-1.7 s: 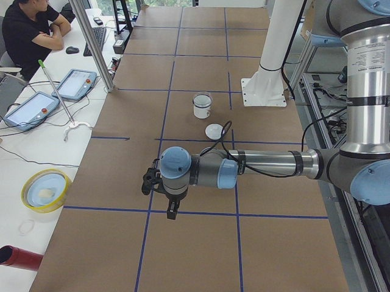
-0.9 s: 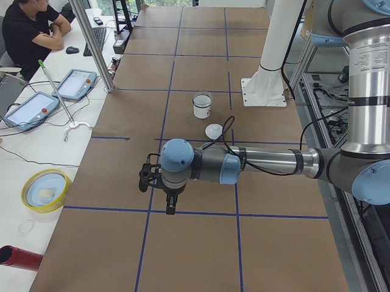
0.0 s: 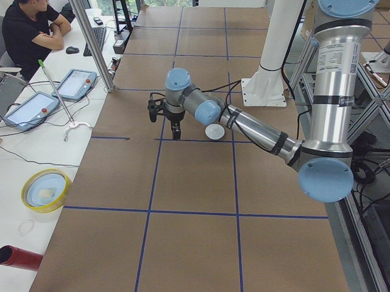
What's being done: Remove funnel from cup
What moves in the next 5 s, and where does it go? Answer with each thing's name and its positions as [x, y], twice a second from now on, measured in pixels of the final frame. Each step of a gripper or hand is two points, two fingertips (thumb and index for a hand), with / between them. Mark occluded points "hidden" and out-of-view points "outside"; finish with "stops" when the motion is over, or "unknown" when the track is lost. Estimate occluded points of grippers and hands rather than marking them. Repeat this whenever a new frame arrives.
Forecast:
clear funnel: hidden hidden hidden [202, 100] [202, 100] [202, 100] [202, 100] [202, 100] [202, 100] [202, 98] [200, 92]
robot's left gripper: [177, 135]/[174, 118] [199, 107]/[194, 94] [209, 96]/[205, 85] [204, 95]/[200, 86] [203, 97]/[200, 89] [203, 98]/[201, 91] [203, 97]/[201, 92] [203, 96]/[202, 94] [203, 96]/[203, 94] [203, 95]/[203, 94] [200, 87]/[200, 86]

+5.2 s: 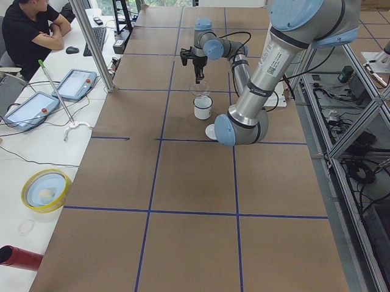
clear funnel: [200, 90] [185, 89] [171, 87] [151, 98] [138, 106] [143, 108] [148, 110] [152, 110] [157, 111] [159, 110] [159, 108]
robot's left gripper: [197, 83]/[197, 83] [181, 77]/[181, 77] [159, 81]/[159, 80] [139, 91]/[138, 91] [137, 98]/[137, 98] [143, 100]/[143, 100] [146, 102]/[145, 101] [148, 104]/[145, 95] [160, 105]/[154, 90] [177, 107]/[169, 94] [191, 118]/[184, 107]

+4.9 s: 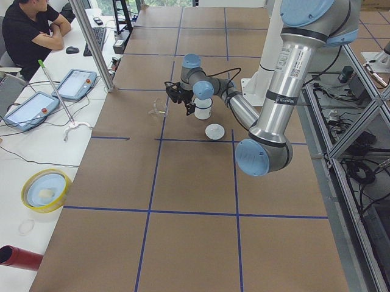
round white lid: [214, 131] [214, 131] [214, 131] [214, 131] [214, 131] [214, 131] [214, 131] [215, 127] [216, 118] [210, 110] [205, 103]
robot's left gripper: [188, 115]/[180, 104] [204, 125]/[196, 115] [217, 130]/[209, 120] [222, 132]/[215, 123] [218, 132]/[211, 123] [217, 132]/[211, 124] [218, 132]/[212, 125] [217, 128]/[213, 124] [218, 118]/[214, 114] [212, 104]/[208, 100] [205, 97]/[201, 93]

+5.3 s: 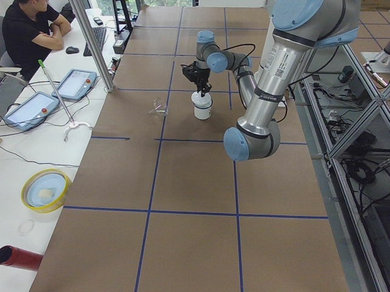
robot's left gripper: [203, 97]/[200, 94] [203, 98]/[200, 95] [205, 98]/[202, 95] [206, 98]/[203, 95] [206, 99]/[203, 95] [206, 99]/[203, 96] [205, 100]/[202, 96] [205, 99]/[202, 96] [207, 100]/[200, 92] [193, 103]/[188, 92] [167, 129]/[167, 114]

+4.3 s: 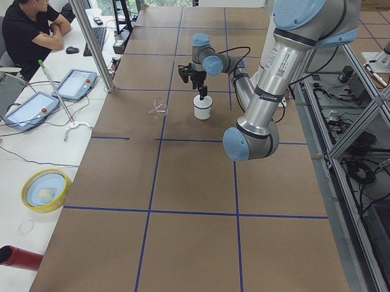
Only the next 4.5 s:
hand on the right: [51, 26]/[50, 29] [51, 26]/[50, 29] [51, 26]/[50, 29] [51, 24]/[50, 27] [46, 16]/[47, 16] [42, 7]/[43, 6] [40, 3]/[42, 1] [39, 3]/[41, 1] [41, 4]/[43, 1] [44, 4]/[45, 1]
robot's left gripper: [202, 100]/[196, 91] [175, 114]/[173, 101] [160, 169]/[165, 151] [165, 212]/[171, 189] [166, 220]/[171, 197] [163, 218]/[168, 194] [162, 219]/[168, 195] [162, 219]/[168, 195] [167, 223]/[171, 199] [168, 223]/[171, 199]

